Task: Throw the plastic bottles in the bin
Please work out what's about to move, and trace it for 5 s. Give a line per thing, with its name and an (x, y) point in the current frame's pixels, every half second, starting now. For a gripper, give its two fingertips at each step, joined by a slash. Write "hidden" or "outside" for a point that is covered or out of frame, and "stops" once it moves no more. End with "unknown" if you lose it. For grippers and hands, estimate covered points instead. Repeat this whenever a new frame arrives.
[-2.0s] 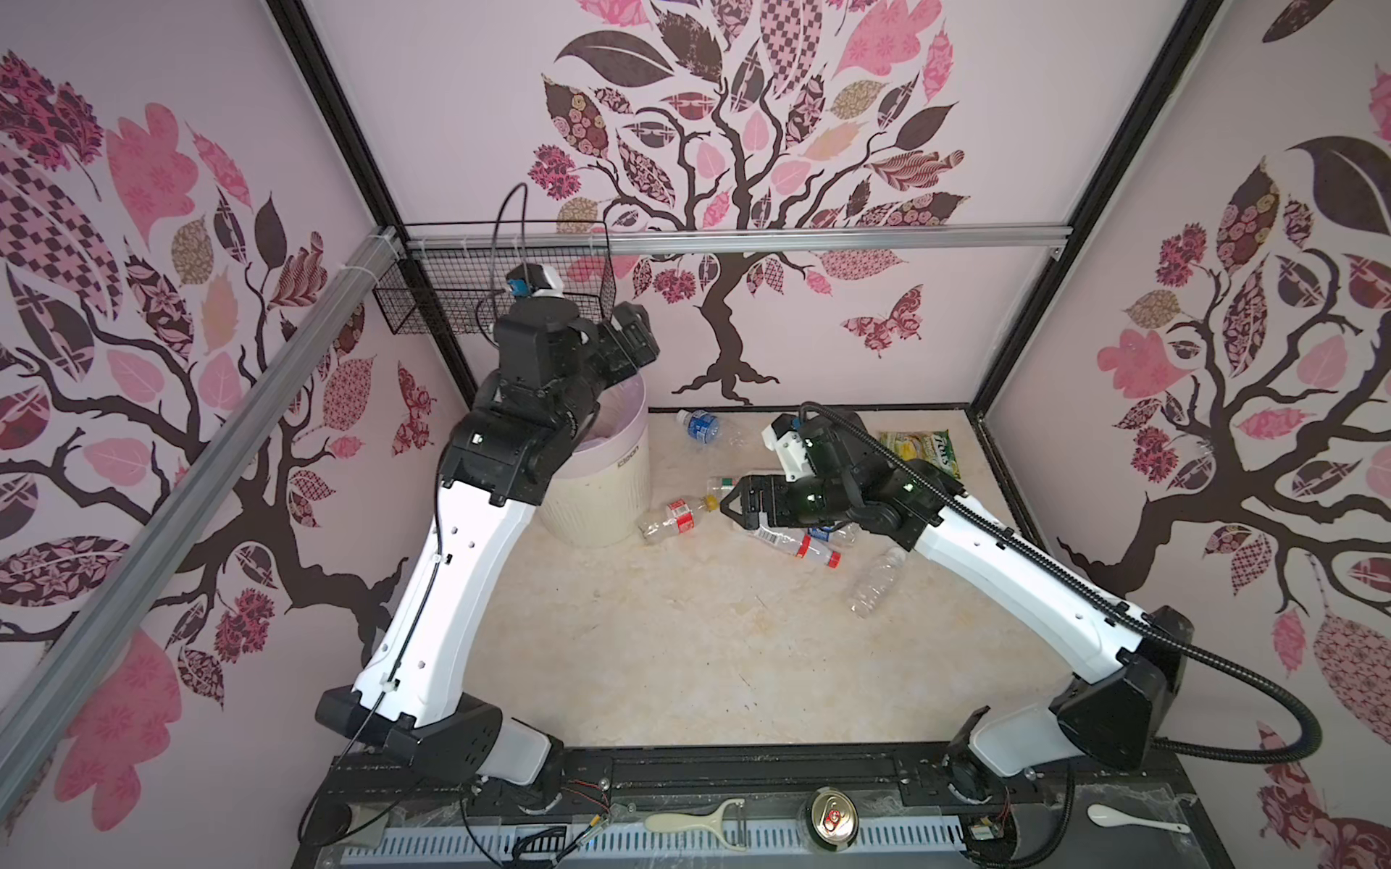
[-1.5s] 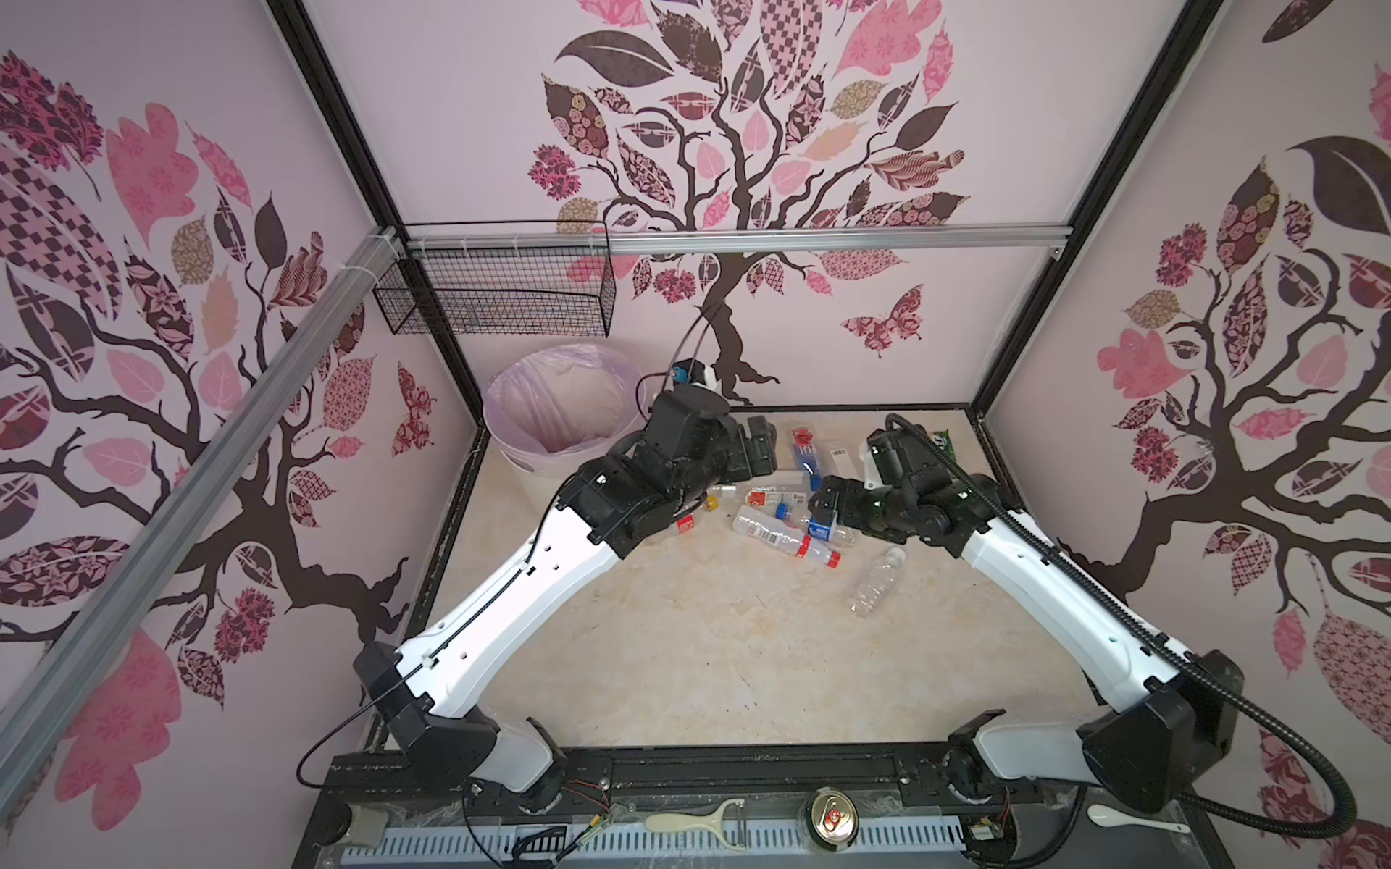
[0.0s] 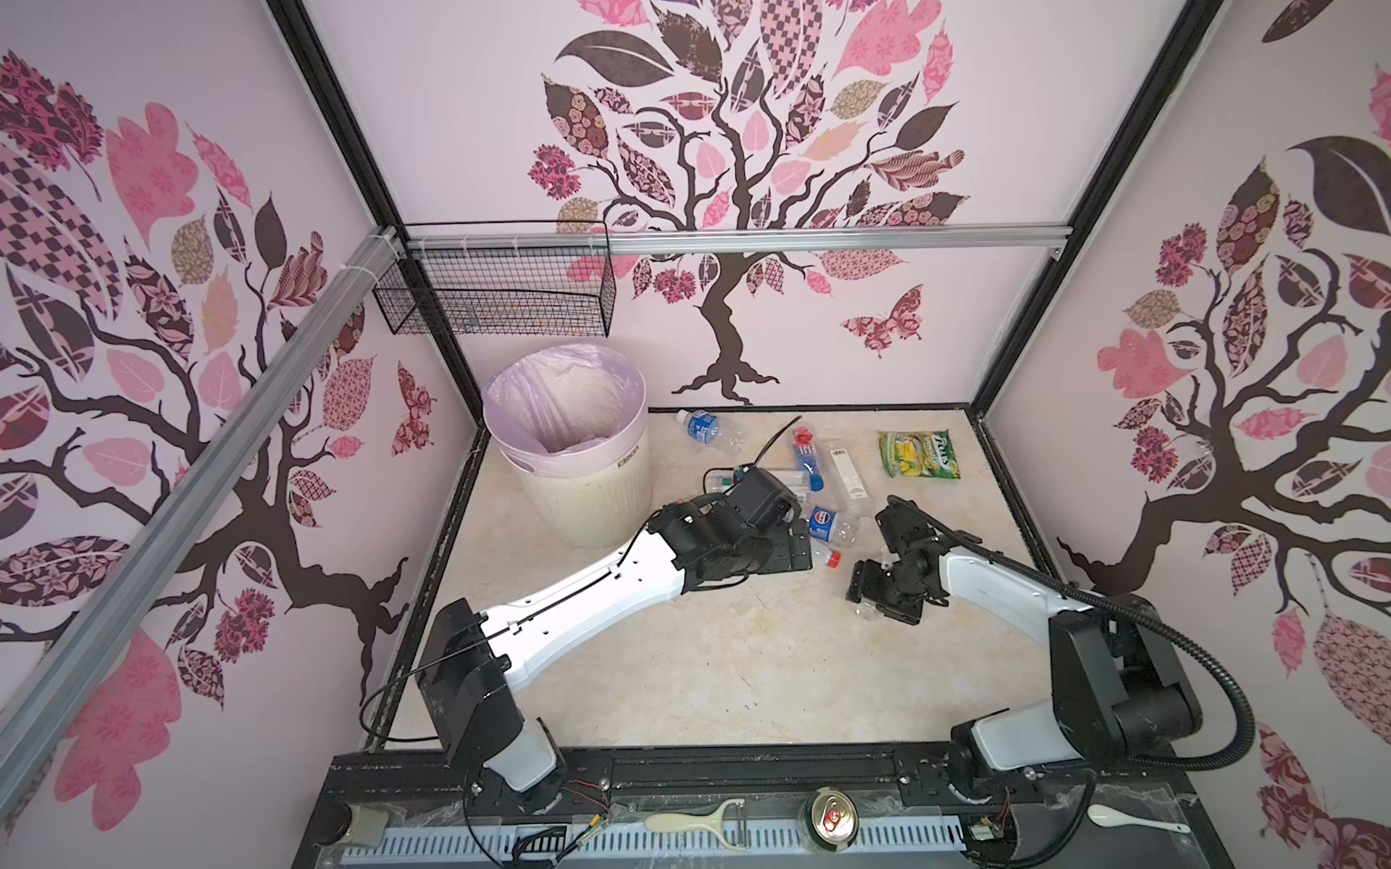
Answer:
clear unlabeled plastic bottle: (878, 582) (878, 575) (878, 554) (859, 512) (826, 488) (781, 484) (751, 486) (743, 491) (733, 491) (687, 474) (617, 407)
left gripper: (809, 528)/(811, 567) (787, 517)/(790, 557) (750, 494)/(758, 537) (712, 464)/(727, 505) (713, 445)/(709, 484) (742, 436)/(709, 475) (752, 439)/(719, 478) (756, 453)/(724, 484) (741, 458)/(717, 481) (687, 426)/(665, 451) (588, 316)/(586, 355)
right gripper: (854, 569)/(880, 613) (857, 573)/(881, 605) (857, 564)/(882, 588) (836, 529)/(858, 556) (804, 511)/(823, 540) (763, 517)/(784, 544) (737, 525)/(764, 548) (728, 529)/(758, 550) (725, 527)/(758, 551) (730, 504)/(761, 533) (716, 450)/(748, 482)

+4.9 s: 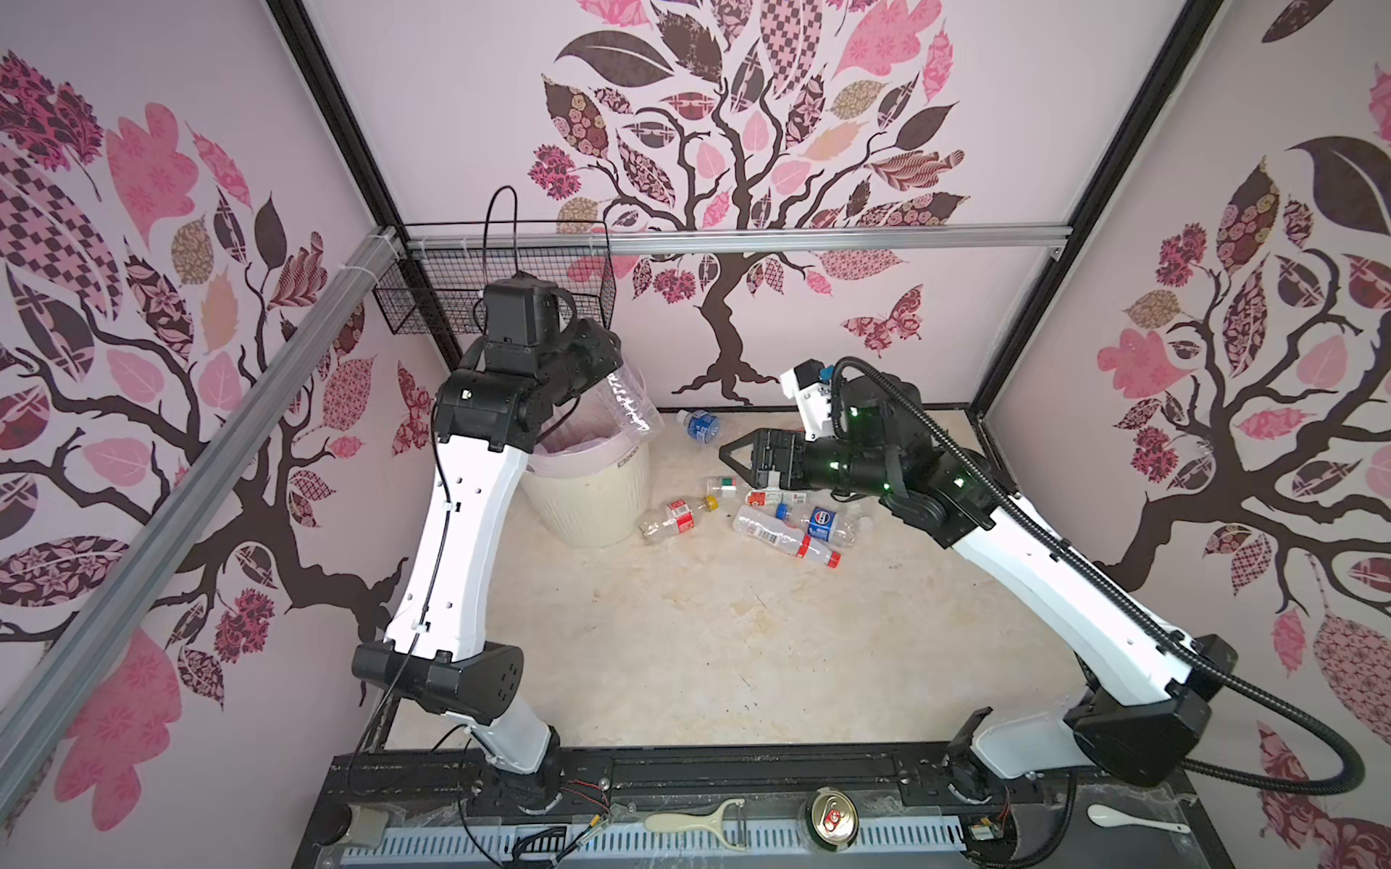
clear unlabeled plastic bottle: (626, 400) (589, 430) hidden hidden hidden hidden hidden hidden hidden hidden hidden
clear bottle with red cap: (785, 537) (785, 537) (785, 537) (785, 537) (785, 537) (785, 537) (781, 540) (773, 538) (769, 534) (763, 513) (754, 488)
left gripper: (619, 348)/(602, 376) (505, 235)/(546, 305) (569, 317)/(596, 366) (689, 402)/(701, 448) (730, 491)/(741, 534) (713, 515)/(724, 558) (699, 518)/(709, 562) (686, 511)/(699, 555) (683, 500)/(699, 544) (701, 475)/(718, 515) (729, 446)/(744, 482)
right gripper: (719, 450)/(752, 482) (706, 453)/(735, 483) (718, 473)/(745, 502) (774, 500)/(784, 533) (776, 526)/(780, 561) (763, 515)/(767, 550) (761, 529)/(766, 564) (767, 557)/(777, 590) (773, 565)/(785, 594) (769, 548)/(784, 573) (762, 526)/(780, 549)

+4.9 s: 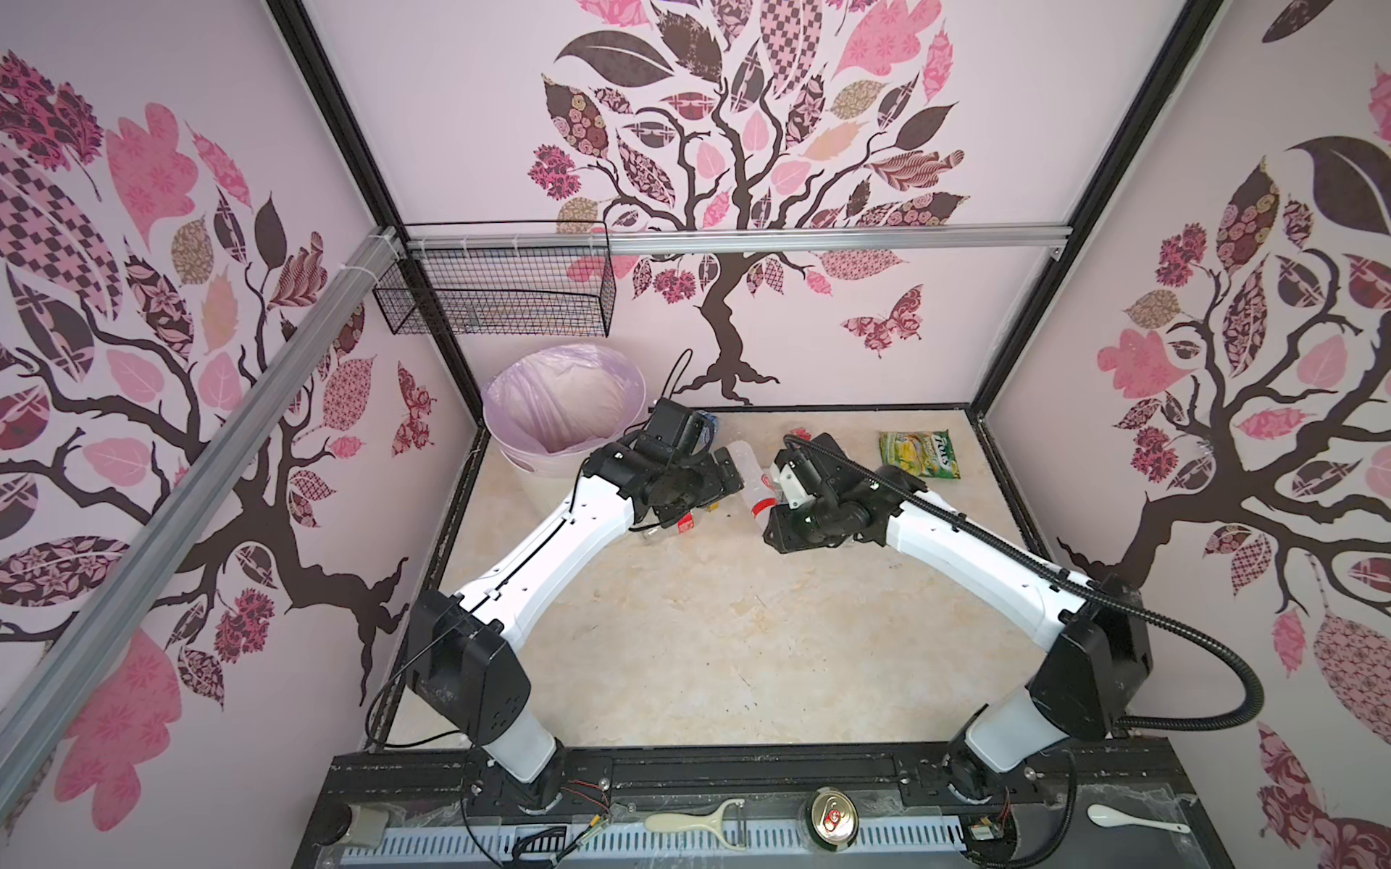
clear bottle with red cap: (754, 487) (752, 492) (748, 497) (743, 497) (727, 470) (659, 384) (549, 332) (550, 419) (569, 426) hidden (576, 434)
left gripper: (726, 450)/(741, 487) (740, 430)/(757, 463) (749, 439)/(743, 469) (749, 449)/(719, 475) (731, 425)/(703, 447) (664, 341)/(636, 368) (556, 278)/(526, 305) (576, 305)/(548, 329) (649, 305)/(664, 355) (728, 403)/(735, 449) (745, 479)/(749, 522)
right gripper: (763, 526)/(780, 550) (759, 526)/(780, 546) (754, 527)/(778, 548) (750, 523)/(774, 548) (747, 512)/(771, 542) (752, 508)/(776, 539) (754, 508)/(778, 539) (754, 508)/(778, 541) (764, 504)/(787, 534) (804, 495)/(825, 526) (822, 495)/(852, 528)

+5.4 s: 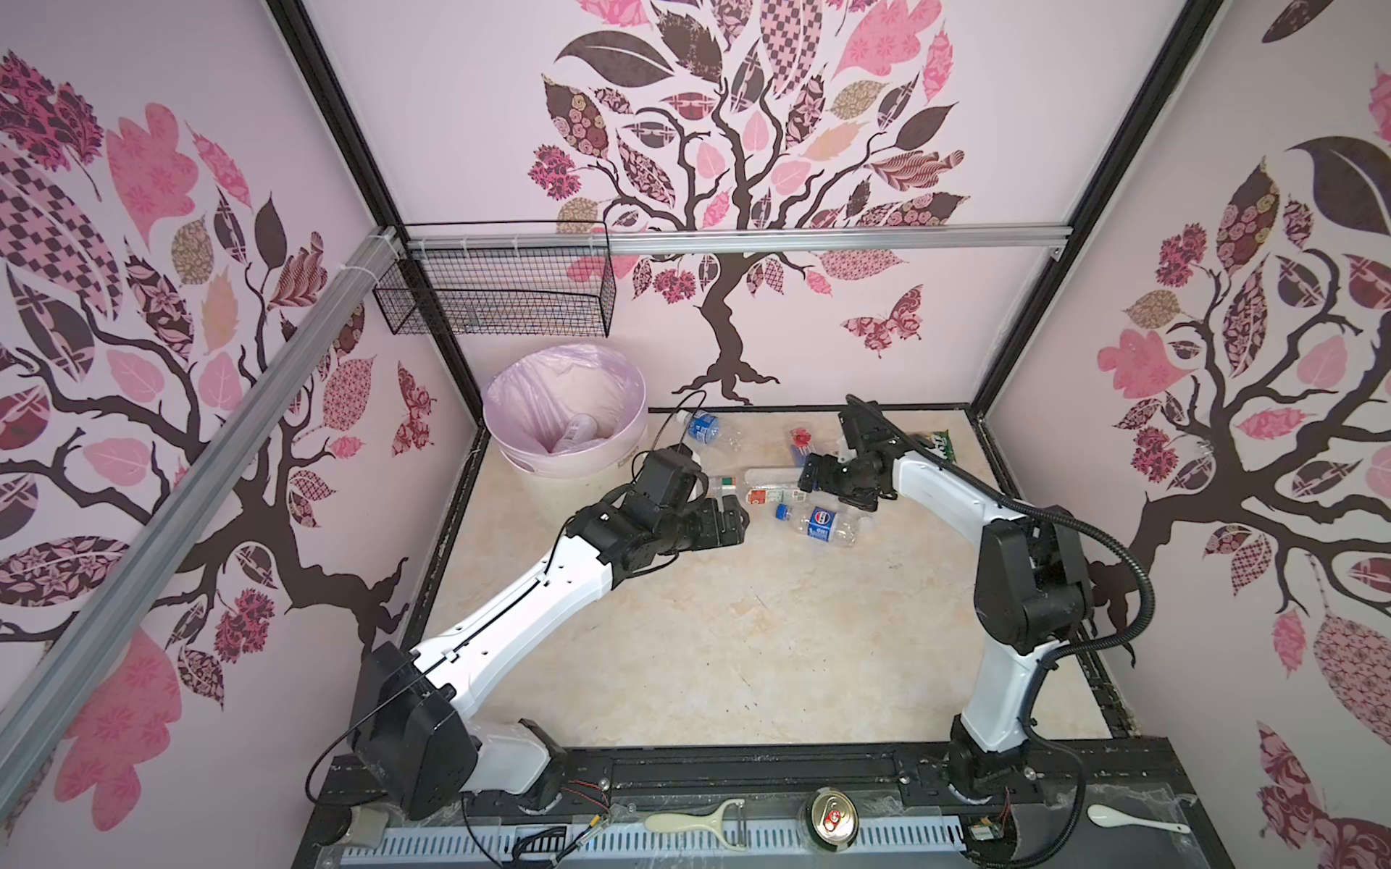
bottle with blue label and cap: (817, 521) (819, 537) (820, 545) (812, 542) (812, 539) (815, 545) (813, 573) (815, 571) (815, 571) (812, 569) (804, 563)
left gripper: (741, 500)/(743, 541) (737, 502)/(741, 543) (732, 503)/(737, 544) (729, 504)/(735, 545) (726, 502)/(733, 543) (726, 504)/(732, 546) (721, 509)/(728, 550) stops
right gripper: (800, 476)/(835, 502) (798, 506)/(828, 530) (797, 520)/(832, 540) (796, 523)/(837, 544) (792, 502)/(839, 525) (782, 502)/(827, 523) (771, 535)/(814, 548) (795, 521)/(800, 556) (789, 548)/(797, 583) (782, 560)/(795, 595) (776, 550)/(787, 584)

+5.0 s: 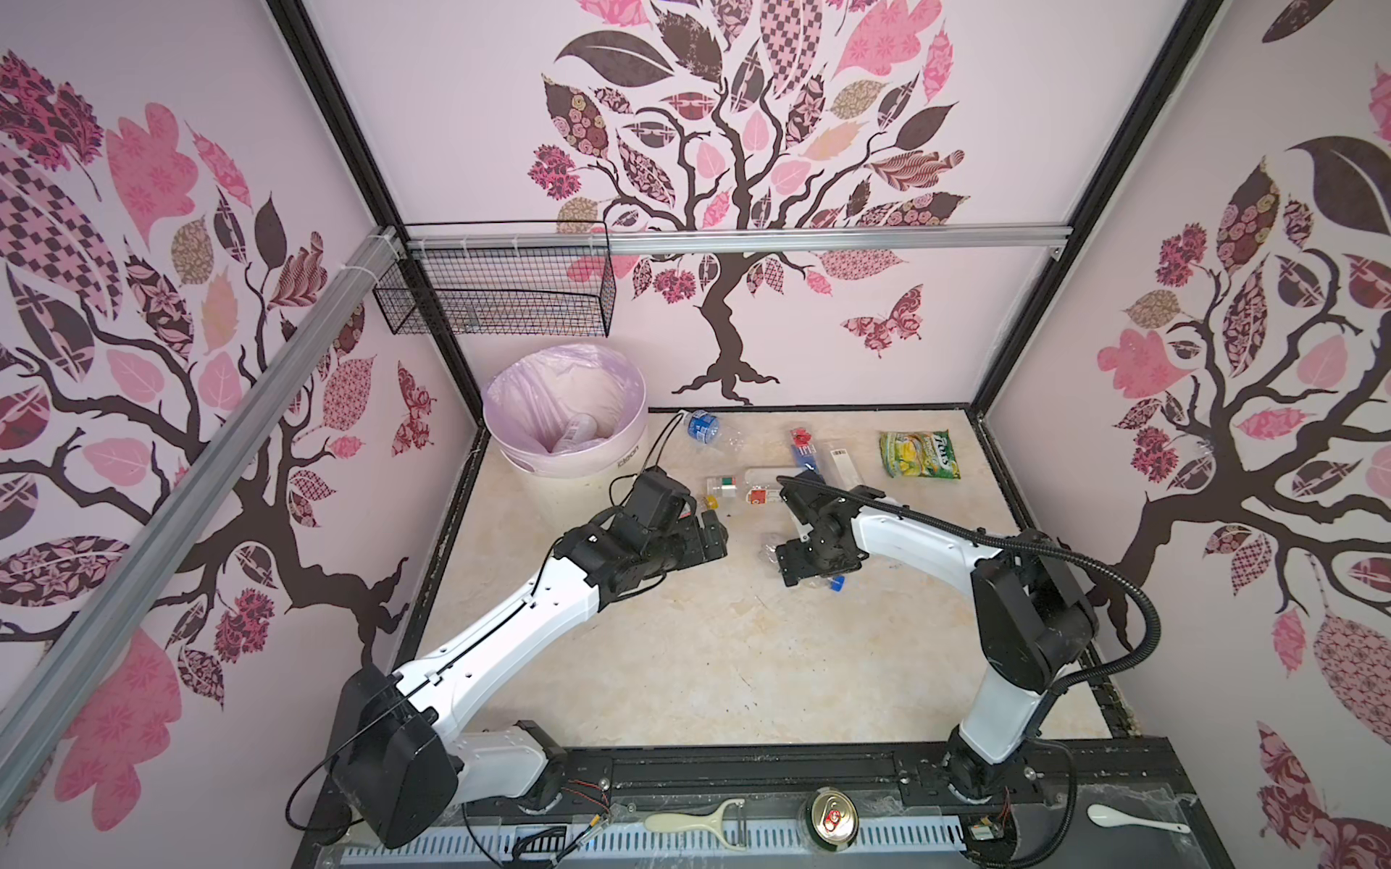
bottle with blue label and cap: (804, 563) (803, 561) (799, 561) (794, 561) (790, 561) (783, 560) (776, 558) (772, 551) (757, 503) (751, 489) (744, 491)
left gripper: (719, 515)/(728, 556) (719, 515)/(728, 556) (719, 514)/(727, 555) (717, 514)/(726, 555) (717, 517)/(726, 558) (718, 521)/(726, 563) (719, 517)/(727, 558) (715, 490)/(725, 531) (716, 444)/(734, 479) (732, 429)/(750, 458) (733, 442)/(750, 457)
right gripper: (776, 550)/(787, 584) (775, 551)/(785, 586) (770, 554)/(782, 588) (764, 556)/(777, 591) (761, 554)/(774, 591) (764, 559)/(776, 594) (767, 561)/(779, 588) (765, 556)/(779, 580) (751, 514)/(773, 536) (744, 504)/(768, 524) (738, 506)/(764, 526)

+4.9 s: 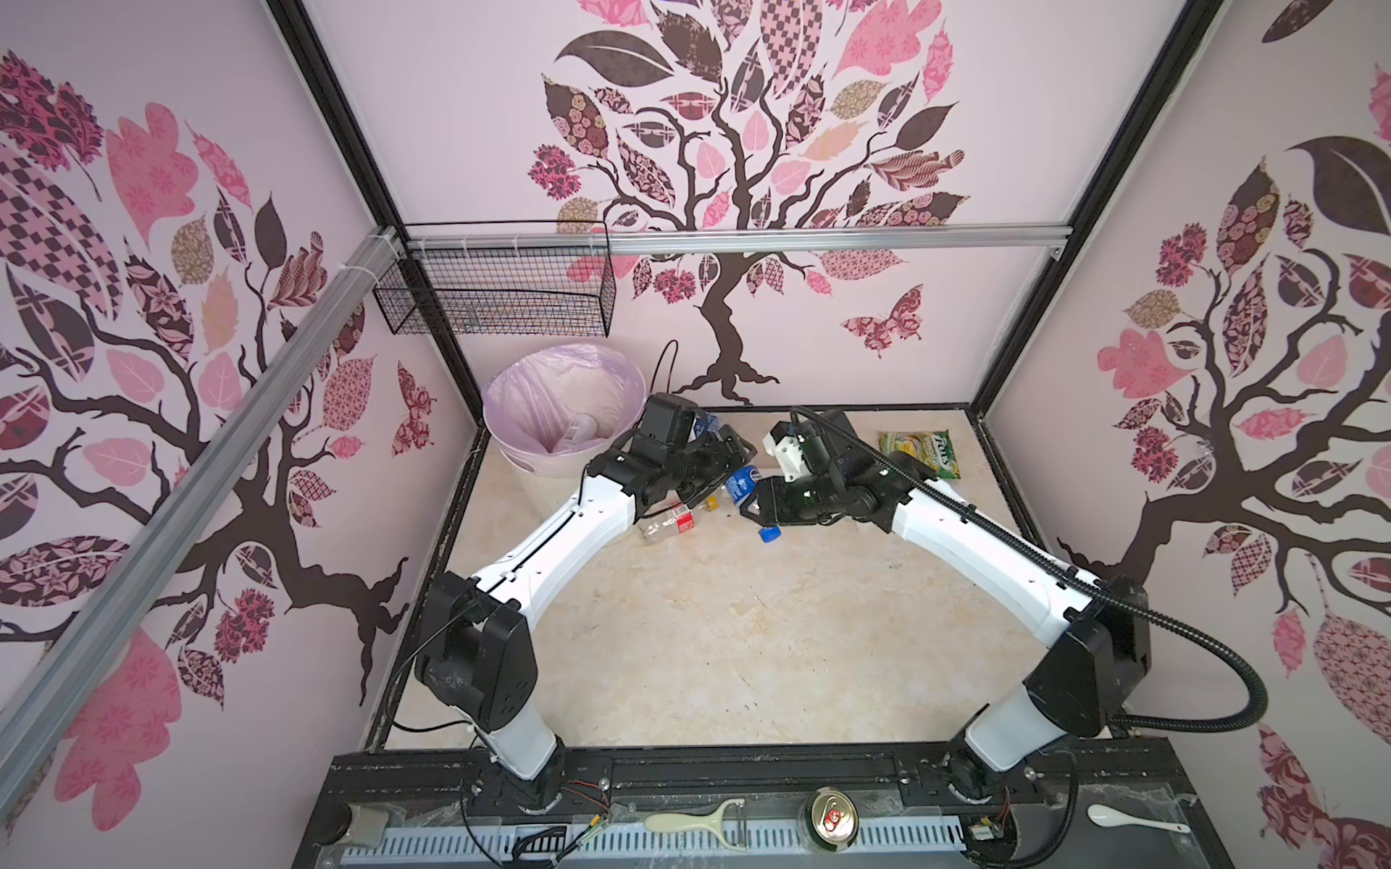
bottle with blue label and cap: (745, 491) (739, 485) (712, 440) (633, 349) (550, 315) (562, 408) hidden hidden (574, 445) stops
left gripper: (737, 432)/(752, 458) (719, 466)/(743, 446) (690, 425)/(716, 403) (609, 338)/(636, 314) (526, 299)/(556, 277) (552, 275)/(578, 304) (641, 304)/(657, 352) (700, 385)/(709, 437) (742, 455)/(745, 502) (762, 492)/(762, 534) (762, 503)/(762, 546)
right gripper: (739, 506)/(765, 526) (736, 503)/(762, 524) (733, 468)/(762, 496) (729, 384)/(763, 420) (709, 391)/(741, 425) (696, 412)/(727, 442) (724, 421)/(752, 451) (813, 430)/(817, 467) (847, 459)/(843, 500) (839, 468)/(835, 504) (831, 466)/(829, 501)

